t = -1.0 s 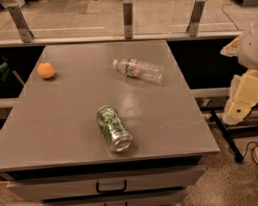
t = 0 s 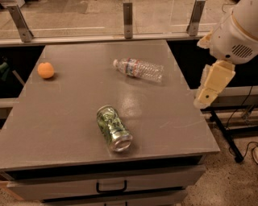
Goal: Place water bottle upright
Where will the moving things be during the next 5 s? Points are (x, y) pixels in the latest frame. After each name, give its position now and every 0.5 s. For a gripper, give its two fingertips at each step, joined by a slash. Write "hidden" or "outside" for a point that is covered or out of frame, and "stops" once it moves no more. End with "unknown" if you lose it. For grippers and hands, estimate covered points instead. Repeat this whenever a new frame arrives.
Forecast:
clear plastic water bottle: (140, 70) (140, 70) (140, 70) (140, 70) (139, 71) (139, 69) (141, 62) (146, 54) (155, 41) (156, 34) (156, 32)
robot gripper with yellow fingers: (199, 105)/(198, 44) (163, 86)/(171, 34) (136, 74)/(148, 32) (124, 77)/(137, 40) (119, 77)/(129, 52) (120, 73)/(127, 59) (123, 65)/(129, 52) (128, 54)/(134, 42) (137, 38)/(144, 26) (146, 26)/(153, 17) (149, 22)/(157, 14)

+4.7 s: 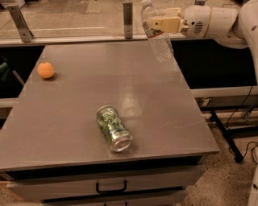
clear plastic water bottle: (157, 32) (155, 31) (154, 31) (152, 33) (156, 37) (159, 45) (159, 53) (161, 57) (163, 58) stops
robot gripper with yellow fingers: (148, 23)/(156, 14) (149, 21)/(157, 14) (150, 20)/(158, 13) (148, 24)/(157, 16) (153, 30)/(162, 21) (157, 39)/(165, 30) (157, 45)/(164, 37) (160, 50)/(167, 41) (165, 61)/(170, 41) (170, 71)/(172, 40) (174, 73)/(175, 39)

